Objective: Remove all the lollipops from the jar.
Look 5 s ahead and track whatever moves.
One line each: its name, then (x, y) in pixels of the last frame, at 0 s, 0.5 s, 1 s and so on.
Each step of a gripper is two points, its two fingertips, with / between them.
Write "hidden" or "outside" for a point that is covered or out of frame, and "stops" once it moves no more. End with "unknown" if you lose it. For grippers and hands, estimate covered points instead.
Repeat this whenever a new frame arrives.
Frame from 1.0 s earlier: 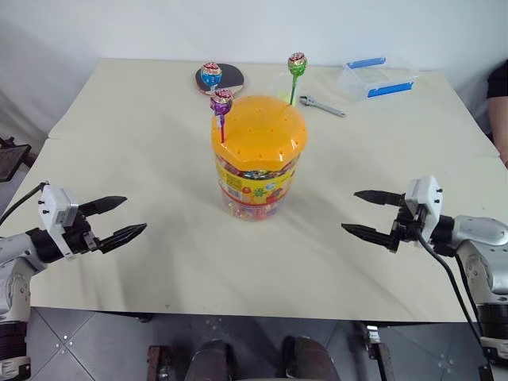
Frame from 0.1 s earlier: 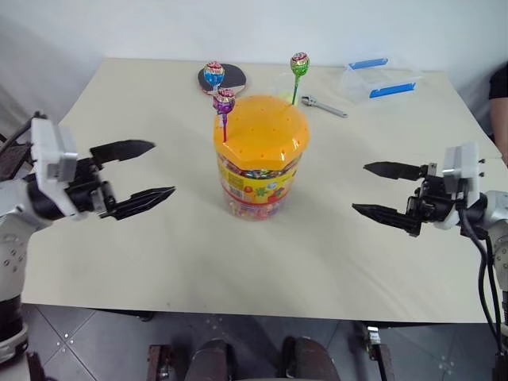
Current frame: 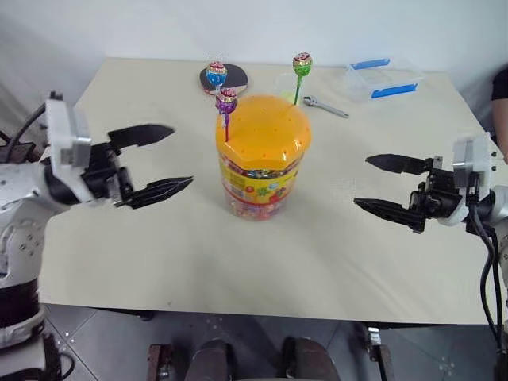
purple lollipop: (226, 110) (231, 110) (223, 72) (213, 25) (119, 121) (106, 198) (101, 219) (101, 219) hidden hidden (103, 217)
blue lollipop: (217, 84) (221, 83) (219, 85) (215, 87) (221, 86) (221, 86) (221, 86) (219, 86) (221, 85) (224, 51) (138, 101)
left gripper: (175, 130)/(194, 178) (221, 105)/(234, 148) (221, 84)/(229, 106) (214, 47)/(219, 53) (121, 130)/(123, 133) (105, 202)/(107, 205) (109, 191)/(114, 196) (177, 77)/(199, 113) (225, 82)/(240, 110) (236, 52)/(240, 57) (146, 102)/(148, 106)
right gripper: (365, 160)/(354, 200) (374, 148)/(357, 188) (380, 145)/(362, 185) (386, 139)/(367, 181) (375, 143)/(364, 187) (367, 159)/(359, 204) (370, 155)/(362, 199) (382, 137)/(371, 182) (401, 130)/(384, 175) (409, 132)/(391, 177) (406, 129)/(388, 173)

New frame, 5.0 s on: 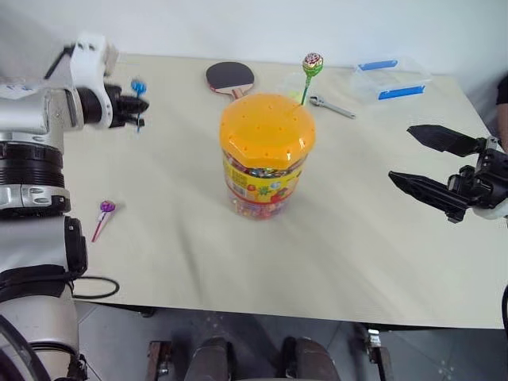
purple lollipop: (103, 217) (102, 217) (101, 217) (101, 217) (93, 221) (85, 226) (83, 227) (87, 225) stops
blue lollipop: (138, 101) (137, 177) (156, 180) (158, 173) (153, 175) (148, 177) stops
green lollipop: (310, 74) (308, 74) (307, 74) (308, 72) (299, 67) (290, 62) (323, 68) (406, 130) (418, 194) (402, 208) (398, 215)
left gripper: (146, 102)/(148, 106) (144, 178)/(147, 183) (152, 164)/(158, 171) (129, 93)/(156, 120) (126, 100)/(147, 140) (124, 118)/(139, 165) (123, 126)/(135, 174) (122, 126)/(132, 173) (116, 139)/(125, 184) (110, 141)/(115, 187) (106, 154)/(121, 187)
right gripper: (406, 129)/(388, 173) (396, 128)/(379, 171) (396, 126)/(379, 169) (365, 104)/(348, 141) (323, 89)/(310, 111) (290, 76)/(284, 86) (313, 79)/(310, 83) (401, 137)/(398, 141) (415, 198)/(412, 202) (431, 195)/(402, 207) (351, 196)/(345, 231)

